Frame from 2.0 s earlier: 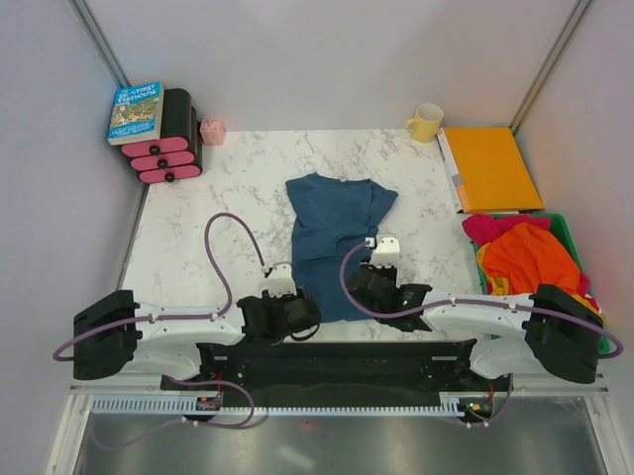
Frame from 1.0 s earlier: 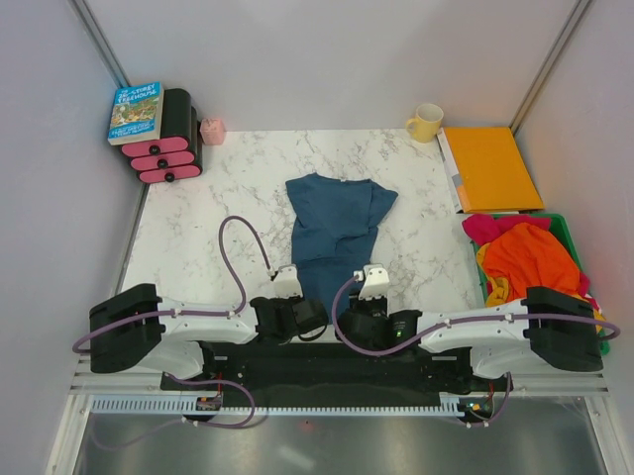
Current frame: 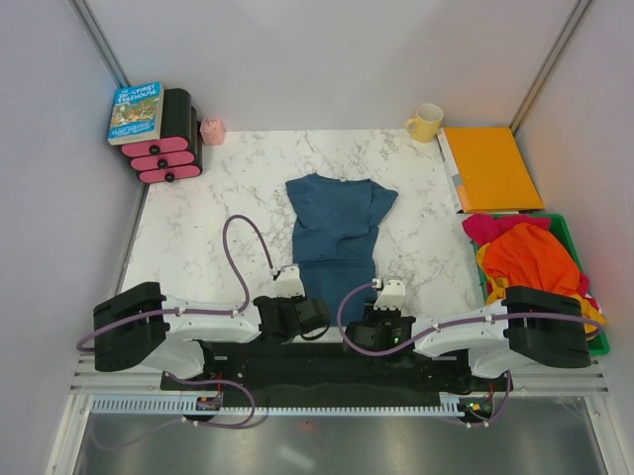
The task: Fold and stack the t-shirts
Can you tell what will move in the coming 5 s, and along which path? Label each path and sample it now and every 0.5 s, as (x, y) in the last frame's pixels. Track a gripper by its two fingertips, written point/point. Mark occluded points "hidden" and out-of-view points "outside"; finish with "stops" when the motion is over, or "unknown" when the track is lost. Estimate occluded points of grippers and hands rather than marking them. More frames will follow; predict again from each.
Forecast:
blue t-shirt: (337, 242) (340, 245) (344, 248) (348, 236) (352, 222) (349, 212) (345, 207) (345, 207) (347, 207) (349, 215) (350, 238)
robot's left gripper: (304, 318)/(308, 317) (306, 318)/(307, 318) (301, 318)/(301, 318) (310, 291)/(310, 291) (312, 241)/(312, 241) (319, 188)/(319, 188) (321, 172)/(321, 172) (312, 174)/(332, 171) (313, 189)/(334, 186) (310, 229)/(326, 227) (299, 254)/(318, 252)
robot's right gripper: (367, 315)/(379, 315) (367, 319)/(367, 319) (366, 326)/(366, 326) (377, 295)/(377, 295) (383, 247)/(383, 247) (378, 193)/(378, 193) (379, 182)/(379, 182) (373, 181)/(384, 183) (362, 199)/(370, 200) (363, 225)/(368, 226) (357, 249)/(368, 250)

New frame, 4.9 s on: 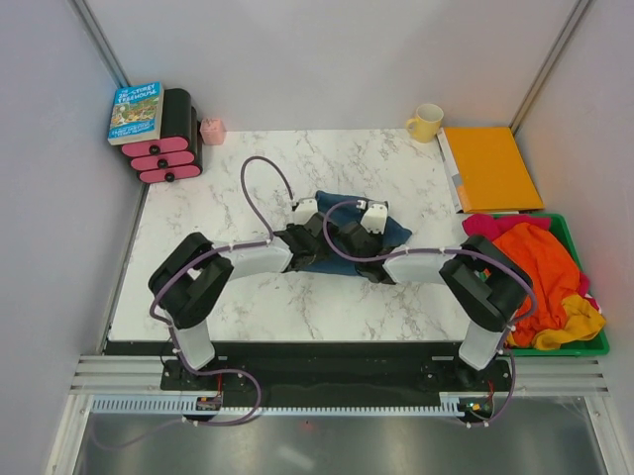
robot's left gripper: (305, 251)/(322, 249) (307, 227)/(328, 224) (309, 235)/(329, 232) (309, 236)/(329, 233) (321, 242)/(344, 241) (324, 248)/(347, 250) (326, 273)/(349, 278) (323, 284)/(345, 289) (326, 286)/(348, 291) (330, 283)/(352, 287) (333, 260)/(356, 264)
robot's right gripper: (360, 245)/(366, 246) (357, 224)/(361, 224) (365, 210)/(366, 210) (368, 202)/(375, 203) (391, 218)/(404, 219) (411, 233)/(426, 236) (423, 216)/(457, 222) (438, 228)/(470, 233) (431, 230)/(463, 230) (430, 222)/(462, 223) (430, 222)/(461, 223)

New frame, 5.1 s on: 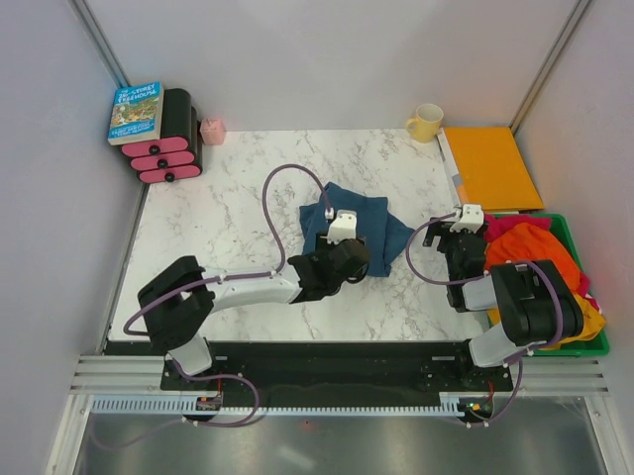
blue t-shirt: (354, 234) (354, 234) (354, 234) (354, 234) (352, 234) (350, 235) (355, 238) (367, 235) (383, 219) (398, 202) (405, 193)
robot's left gripper: (333, 254)/(356, 257) (322, 227)/(344, 227) (318, 227)/(339, 226) (320, 228)/(339, 228) (320, 228)/(340, 228) (321, 229)/(340, 228) (322, 230)/(342, 229) (317, 232)/(341, 231) (313, 251)/(337, 252) (308, 256)/(333, 257) (303, 262)/(328, 262)
robot's right gripper: (430, 222)/(461, 224) (417, 211)/(448, 208) (397, 222)/(424, 215) (385, 230)/(410, 225) (377, 232)/(400, 231) (358, 234)/(381, 230) (373, 239)/(373, 239) (396, 228)/(396, 228) (415, 206)/(415, 206) (430, 191)/(430, 191) (419, 183)/(419, 183)

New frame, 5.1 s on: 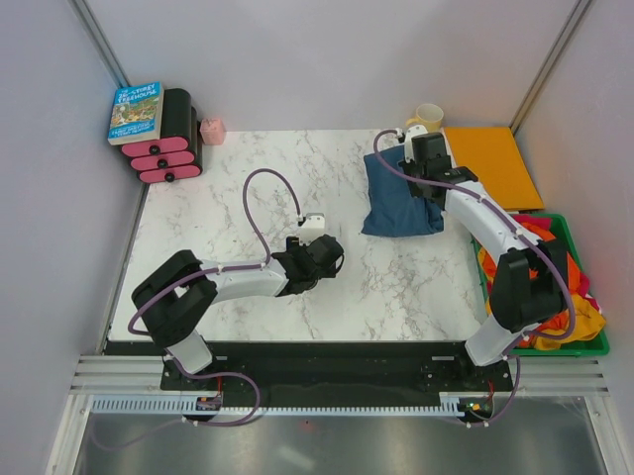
blue t-shirt: (403, 194) (394, 212) (387, 223) (380, 225) (373, 227) (372, 227) (372, 227) (367, 233) stops
robot's left gripper: (303, 261)/(328, 262) (306, 261)/(330, 262) (309, 262)/(333, 263) (310, 255)/(335, 256) (309, 229)/(337, 226) (325, 215)/(354, 213) (313, 231)/(340, 228) (307, 248)/(334, 245) (312, 255)/(340, 255) (305, 258)/(334, 258) (288, 273)/(317, 274)
robot's right gripper: (417, 184)/(417, 184) (415, 205)/(415, 205) (410, 227)/(410, 227) (392, 228)/(393, 227) (387, 202)/(408, 195) (380, 218)/(384, 217) (425, 190)/(444, 188) (426, 224)/(457, 222) (426, 234)/(456, 233) (426, 224)/(456, 222) (426, 224)/(456, 223)

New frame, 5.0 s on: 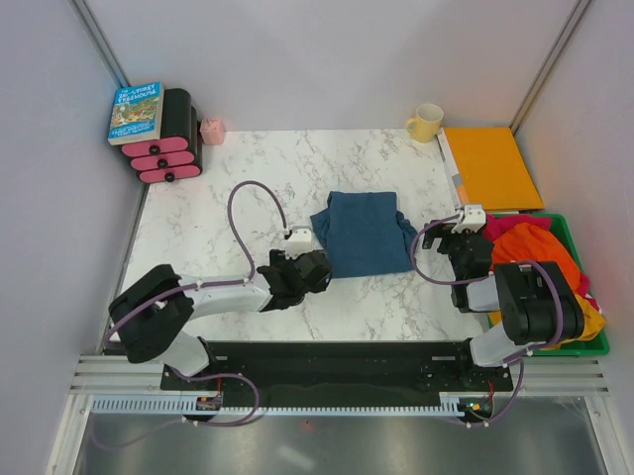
robot's left gripper: (288, 273)/(317, 274) (278, 275)/(308, 274) (274, 268)/(309, 265) (238, 246)/(268, 235) (201, 259)/(225, 242) (215, 243)/(241, 216) (255, 225)/(289, 216) (220, 223)/(252, 223) (199, 233)/(231, 230) (200, 228)/(231, 225) (202, 228)/(233, 225)

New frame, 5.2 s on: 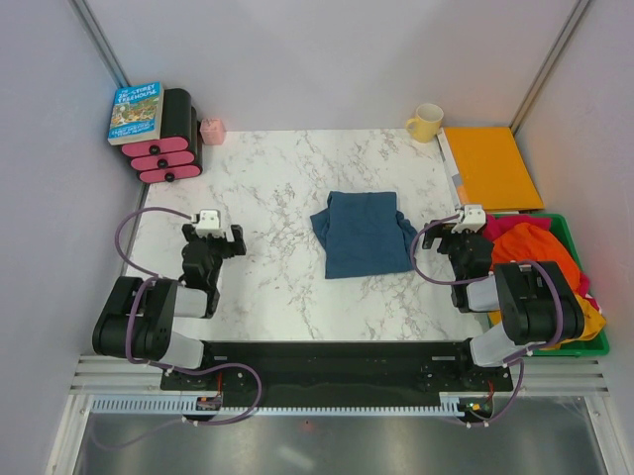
blue t-shirt: (367, 234) (367, 234) (367, 234) (367, 234) (367, 234) (368, 235) (371, 238) (373, 242) (341, 242) (275, 239) (214, 237)
robot's left gripper: (209, 226)/(240, 227) (221, 216)/(251, 222) (261, 202)/(288, 211) (291, 219)/(316, 227) (311, 235)/(336, 239) (323, 228)/(349, 230) (327, 232)/(352, 232) (340, 241)/(341, 241) (326, 248)/(326, 248) (231, 225)/(231, 225) (171, 238)/(171, 238)
robot's right gripper: (426, 224)/(456, 223) (393, 193)/(424, 188) (387, 188)/(420, 192) (348, 218)/(379, 216) (350, 232)/(380, 232) (358, 223)/(389, 226) (360, 218)/(391, 222) (358, 219)/(390, 223) (362, 220)/(393, 224) (371, 232)/(403, 236) (373, 237)/(404, 242)

